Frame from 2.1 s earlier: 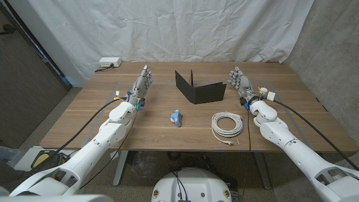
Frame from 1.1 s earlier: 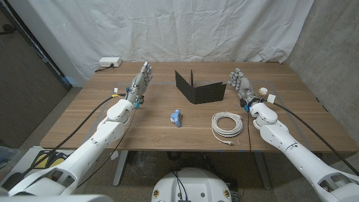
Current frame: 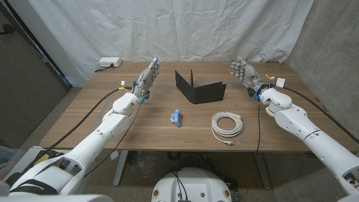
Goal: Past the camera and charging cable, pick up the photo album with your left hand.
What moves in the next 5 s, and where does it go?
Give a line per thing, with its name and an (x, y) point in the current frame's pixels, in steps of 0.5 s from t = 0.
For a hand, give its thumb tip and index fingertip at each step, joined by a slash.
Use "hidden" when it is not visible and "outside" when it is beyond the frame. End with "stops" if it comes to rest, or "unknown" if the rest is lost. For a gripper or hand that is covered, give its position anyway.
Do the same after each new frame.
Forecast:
left robot hand: (156, 58)/(159, 63) (160, 58)/(162, 62) (159, 55)/(160, 57) (159, 53)/(156, 51) (159, 53)/(156, 49) (159, 54)/(156, 47) (160, 54)/(155, 45) (163, 55)/(158, 43) (169, 58)/(162, 42) (173, 61)/(166, 42) (176, 65)/(170, 42)

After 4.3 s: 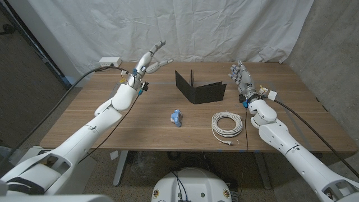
left robot hand: (172, 60)/(165, 42) (175, 63)/(169, 42) (177, 67)/(172, 43) (179, 70)/(176, 44) (181, 74)/(179, 47) (183, 78)/(184, 50) (184, 80)/(188, 52) (184, 81)/(190, 54) (184, 83)/(192, 56) (185, 85)/(194, 61) (185, 85)/(194, 66)

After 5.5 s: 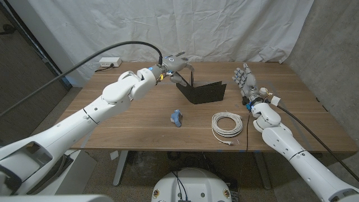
left robot hand: (186, 85)/(194, 71) (186, 86)/(195, 72) (187, 88)/(196, 74) (188, 91)/(197, 77) (189, 93)/(199, 79) (190, 95)/(199, 81) (191, 96)/(200, 83) (192, 98)/(201, 85) (193, 98)/(201, 85) (193, 97)/(199, 86) (192, 96)/(197, 86)

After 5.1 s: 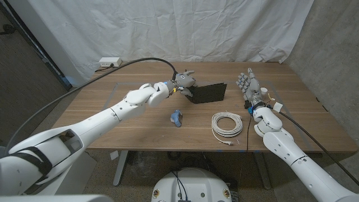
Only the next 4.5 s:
black photo album: (200, 90) (199, 92) (197, 93) (196, 93) (196, 91) (197, 88) (196, 84) (196, 80) (197, 76) (197, 74)
left robot hand: (192, 96)/(196, 86) (191, 94)/(195, 86) (190, 93)/(194, 86) (189, 92)/(194, 84) (189, 89)/(194, 82) (189, 86)/(194, 79) (189, 82)/(194, 75) (189, 78)/(194, 71) (190, 74)/(195, 66) (191, 71)/(195, 64)

